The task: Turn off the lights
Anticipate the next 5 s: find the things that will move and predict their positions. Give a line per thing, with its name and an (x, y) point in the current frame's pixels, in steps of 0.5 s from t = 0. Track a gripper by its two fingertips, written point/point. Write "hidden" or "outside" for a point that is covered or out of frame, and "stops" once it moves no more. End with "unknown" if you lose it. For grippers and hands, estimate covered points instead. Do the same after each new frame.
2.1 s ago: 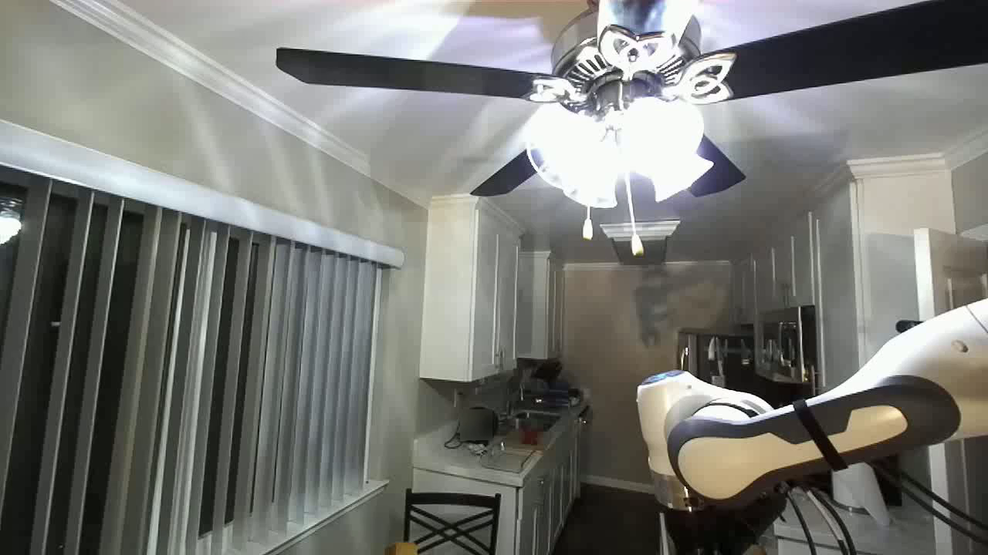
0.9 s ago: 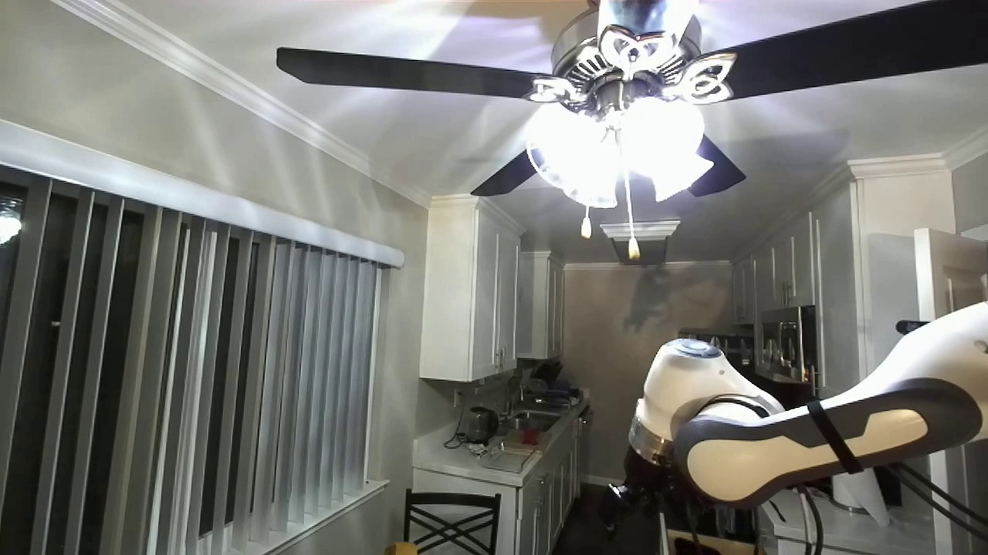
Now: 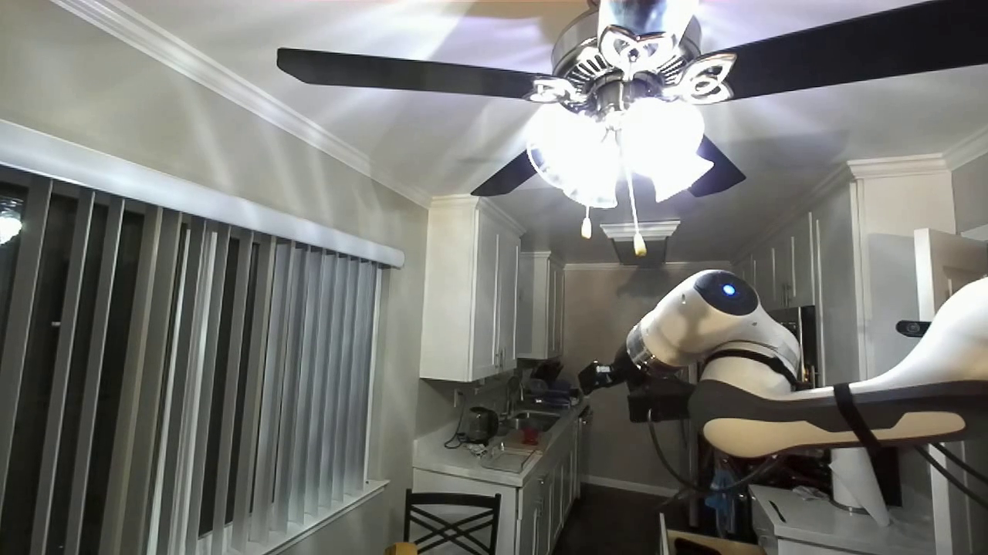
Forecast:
long pull chain with wooden knob: (631, 197) (614, 205) (612, 205) (613, 205) (627, 201) (614, 204) (624, 202) (616, 204) (621, 203) (615, 205) (611, 205)
gripper: (628, 389)/(587, 391) (627, 355)/(584, 356) (628, 342)/(583, 341) (648, 312)/(600, 314) (649, 307)/(601, 310) (667, 253)/(618, 251) (677, 200)/(627, 196) (663, 212)/(615, 209) (655, 242)/(609, 241) (658, 249)/(612, 248) (649, 253)/(618, 253)

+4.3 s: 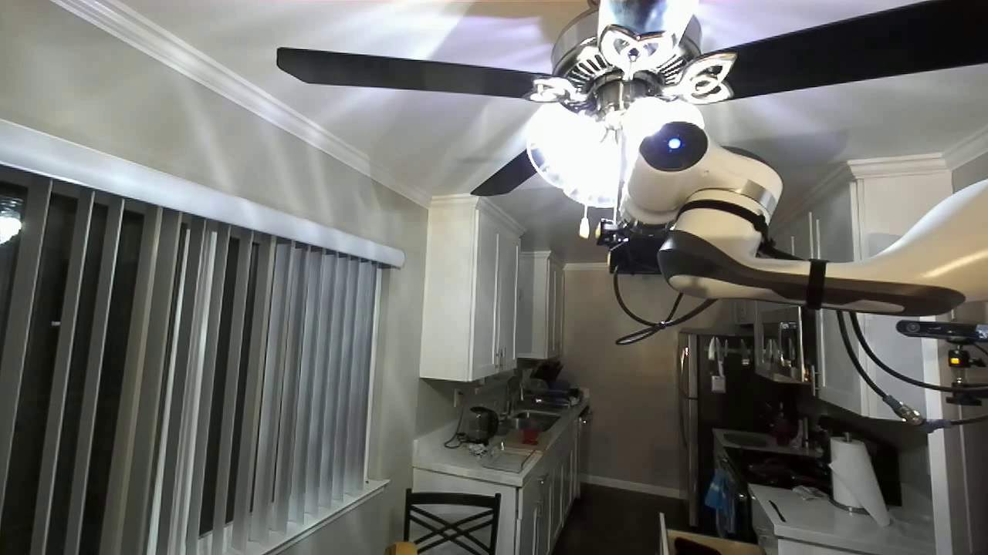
gripper: (659, 247)/(613, 246) (652, 253)/(614, 252) (645, 255)/(619, 254) (649, 254)/(604, 253) (645, 253)/(601, 251) (654, 241)/(609, 238) (646, 248)/(603, 245) (638, 253)/(599, 251) (627, 254)/(609, 253) (620, 252)/(617, 252) (619, 250)/(618, 250)

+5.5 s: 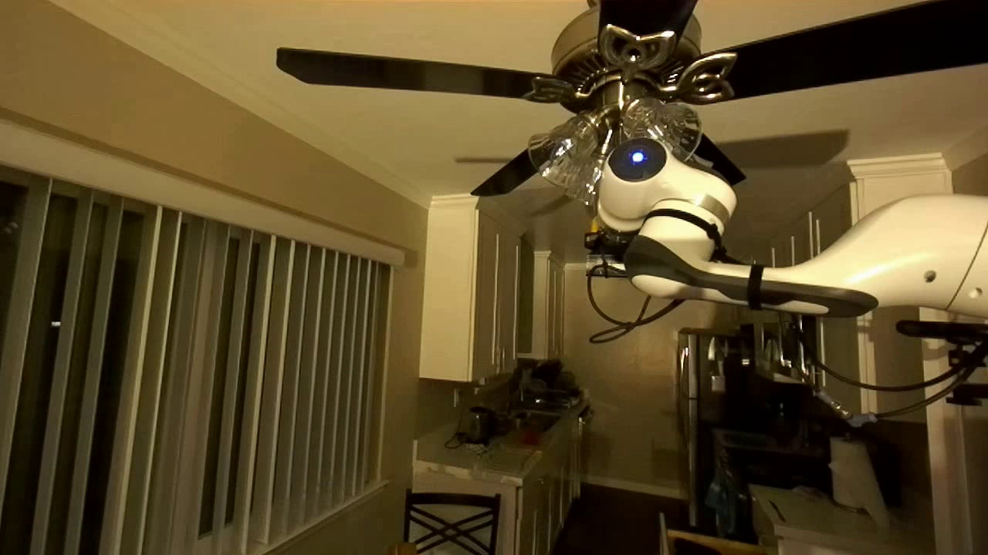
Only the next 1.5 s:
gripper: (616, 257)/(615, 257) (621, 258)/(619, 258) (637, 261)/(613, 261) (643, 271)/(601, 270)

